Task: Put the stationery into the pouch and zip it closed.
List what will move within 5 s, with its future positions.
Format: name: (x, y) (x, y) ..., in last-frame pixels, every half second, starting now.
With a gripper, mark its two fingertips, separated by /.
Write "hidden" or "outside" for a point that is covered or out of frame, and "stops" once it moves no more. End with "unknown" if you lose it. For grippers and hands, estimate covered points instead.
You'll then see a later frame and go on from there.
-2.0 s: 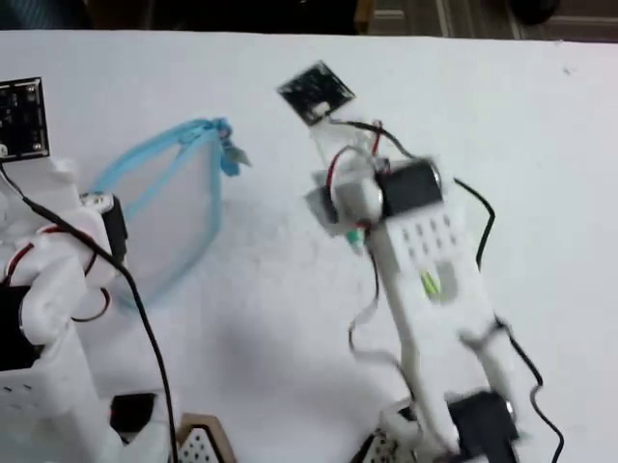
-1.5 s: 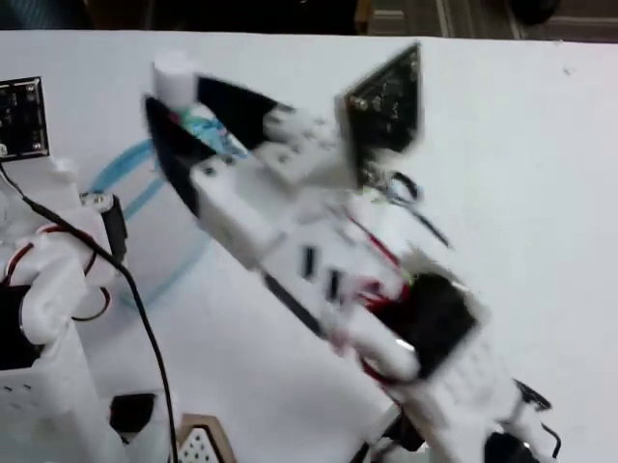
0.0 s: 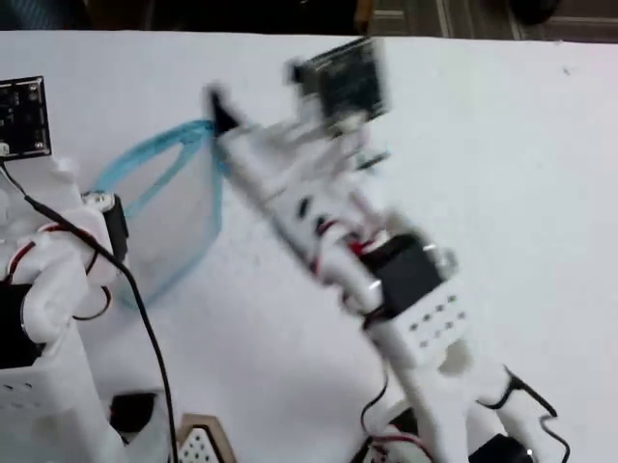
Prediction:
clear zip pouch with blue trim: (160, 212) (160, 212) (160, 212) (160, 212) (160, 212) (160, 212) (160, 212) (160, 212) (160, 212) (160, 226) (162, 236)
light blue pen: (390, 195) (385, 197) (380, 198) (365, 196) (338, 177) (295, 136) (241, 100) (187, 64) (168, 68) (127, 100) (161, 135)
black marker with green ends: hidden hidden hidden hidden (378, 276) (357, 278) hidden hidden hidden hidden (337, 279)
right gripper: (211, 87)/(293, 66) (288, 147)/(340, 133) (364, 208)/(386, 200) (370, 218)/(383, 212) (351, 210)/(362, 205) (307, 187)/(321, 181) (232, 158)/(252, 153) (156, 128)/(182, 124) (142, 135)/(167, 131) (121, 176)/(145, 166) (141, 199)/(165, 188)

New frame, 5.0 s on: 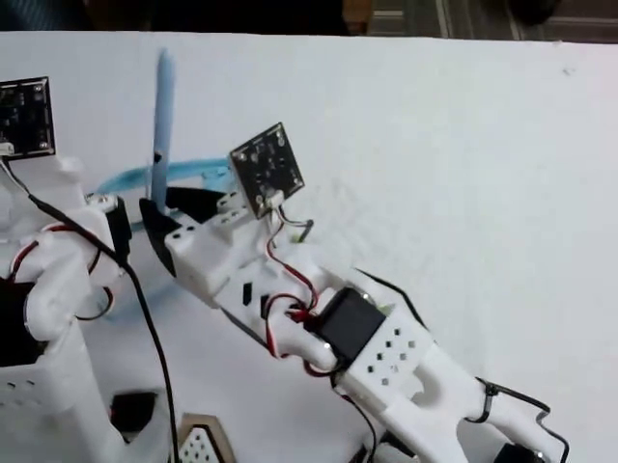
clear zip pouch with blue trim: (162, 236) (164, 229) (164, 222) (163, 216) stops
light blue pen: (161, 135) (185, 176) (200, 201) hidden hidden hidden hidden hidden hidden hidden hidden
black marker with green ends: (337, 279) hidden hidden (337, 279) (337, 279) (335, 278) (317, 264) (263, 191) (209, 117) (161, 128) hidden
right gripper: (141, 199)/(165, 188) (152, 195)/(180, 178) (195, 202)/(224, 184) (283, 225)/(310, 212) (300, 249)/(324, 238) (294, 257)/(314, 247) (291, 233)/(303, 226) (245, 161)/(259, 157) (200, 90)/(215, 88) (149, 113)/(165, 107) (214, 136)/(253, 124)

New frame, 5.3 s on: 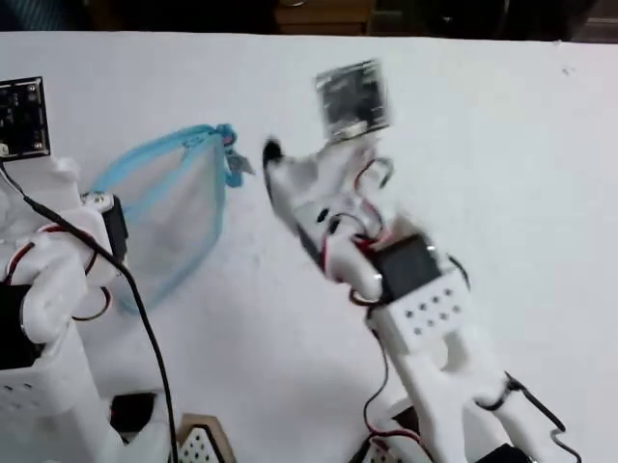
clear zip pouch with blue trim: (162, 214) (162, 214) (157, 211) (151, 202) (157, 205) (177, 210) (202, 212) (230, 218) (215, 223) (207, 225) (206, 230)
light blue pen: hidden hidden hidden hidden hidden hidden hidden (207, 184) (187, 178) hidden hidden
left gripper: (99, 212)/(94, 205) (99, 212)/(94, 205) (98, 212)/(92, 205) (96, 211)/(90, 204) (98, 210)/(92, 204) (118, 189)/(112, 187) (142, 162)/(135, 164) (154, 149)/(148, 144) (99, 239)/(88, 235) (92, 272)/(78, 269) (145, 228)/(132, 225)
right gripper: (271, 140)/(326, 125) (244, 181)/(285, 165) (221, 157)/(253, 144) (206, 131)/(224, 124) (220, 118)/(231, 105) (257, 112)/(268, 96) (294, 106)/(305, 89) (264, 111)/(274, 91) (217, 100)/(226, 80) (207, 89)/(214, 70) (210, 88)/(218, 70)

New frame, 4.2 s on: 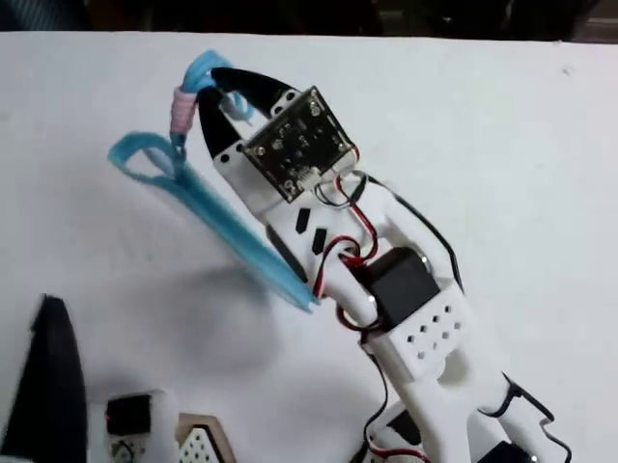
clear zip pouch with blue trim: (208, 222) (206, 227) (205, 232) (206, 235) (208, 235) (210, 236) (185, 206) (233, 230) (331, 298) stops
light blue pen: (174, 174) hidden hidden hidden hidden hidden hidden hidden (348, 253) stops
left gripper: (60, 299)/(45, 295) (113, 255)/(100, 251) (167, 211)/(154, 208) (188, 197)/(175, 194) (188, 204)/(173, 200) (188, 211)/(171, 206) (176, 181)/(160, 176) (220, 178)/(186, 165) (248, 201)/(202, 187) (160, 224)/(146, 218) (153, 258)/(144, 253)
right gripper: (205, 90)/(212, 70) (208, 89)/(216, 70) (211, 88)/(219, 70) (240, 85)/(248, 69) (285, 81)/(294, 66) (330, 76)/(339, 63) (344, 129)/(396, 93) (386, 178)/(450, 145) (437, 206)/(468, 204) (419, 251)/(438, 250) (405, 293)/(420, 291)

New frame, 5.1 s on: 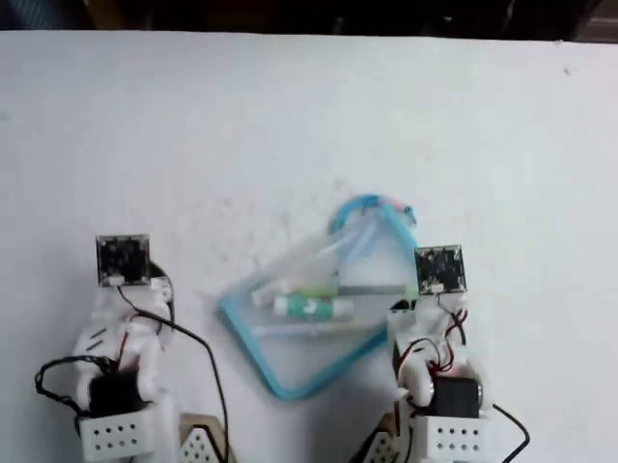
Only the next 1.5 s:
left gripper: (154, 265)/(146, 260) (150, 278)/(142, 274) (146, 292)/(137, 287) (142, 305)/(133, 300)

